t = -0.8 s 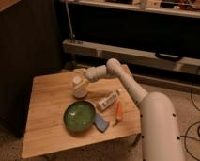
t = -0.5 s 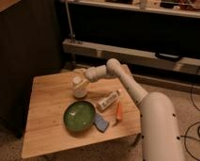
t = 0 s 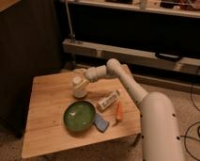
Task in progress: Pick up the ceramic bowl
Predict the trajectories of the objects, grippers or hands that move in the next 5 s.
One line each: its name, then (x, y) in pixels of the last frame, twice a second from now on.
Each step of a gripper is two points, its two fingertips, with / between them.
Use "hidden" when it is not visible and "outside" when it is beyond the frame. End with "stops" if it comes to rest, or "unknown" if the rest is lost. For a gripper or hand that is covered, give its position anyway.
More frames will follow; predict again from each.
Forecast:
robot gripper with yellow fingers: (74, 88)/(73, 71) (74, 88)/(73, 71) (75, 88)/(73, 71) (76, 84)/(74, 66) (78, 80)/(78, 64) (81, 79)/(84, 66) (82, 81)/(89, 69) (82, 86)/(93, 74) (91, 88)/(104, 79) (93, 92)/(108, 87) (88, 97)/(104, 93)

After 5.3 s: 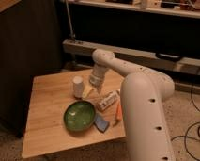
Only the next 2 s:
robot gripper with yellow fingers: (83, 98)/(99, 94) (81, 104)/(95, 97) (81, 109)/(94, 101) (82, 110)/(95, 103) (82, 111)/(95, 105)

